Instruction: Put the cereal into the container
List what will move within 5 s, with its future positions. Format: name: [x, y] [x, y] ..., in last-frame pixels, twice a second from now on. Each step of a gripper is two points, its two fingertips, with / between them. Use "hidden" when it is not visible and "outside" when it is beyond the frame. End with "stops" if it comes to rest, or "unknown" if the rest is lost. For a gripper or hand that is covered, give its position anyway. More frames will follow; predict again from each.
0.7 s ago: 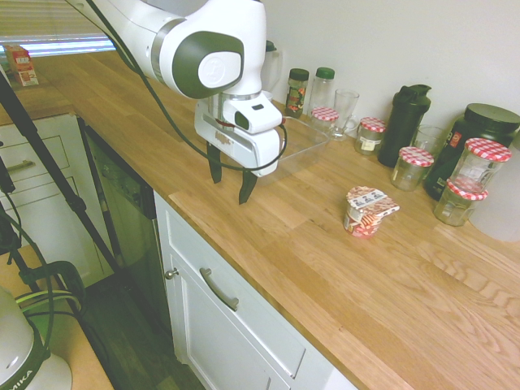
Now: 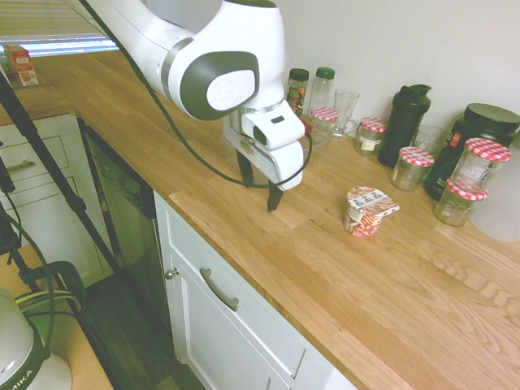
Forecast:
small cereal cup: [367, 212] [369, 212] [371, 213] [374, 212] [380, 211] [384, 210] [382, 194] [330, 141] [282, 125] [278, 138] [280, 147]
gripper: [273, 207]/[251, 185] [327, 210]/[305, 184] [368, 222]/[346, 196] [382, 225]/[360, 200] [390, 222]/[365, 200] [387, 220]/[367, 202] [390, 207]/[375, 193] [336, 135]/[321, 127] [285, 128]/[273, 125] [275, 138]/[263, 134] [282, 148]/[269, 143]

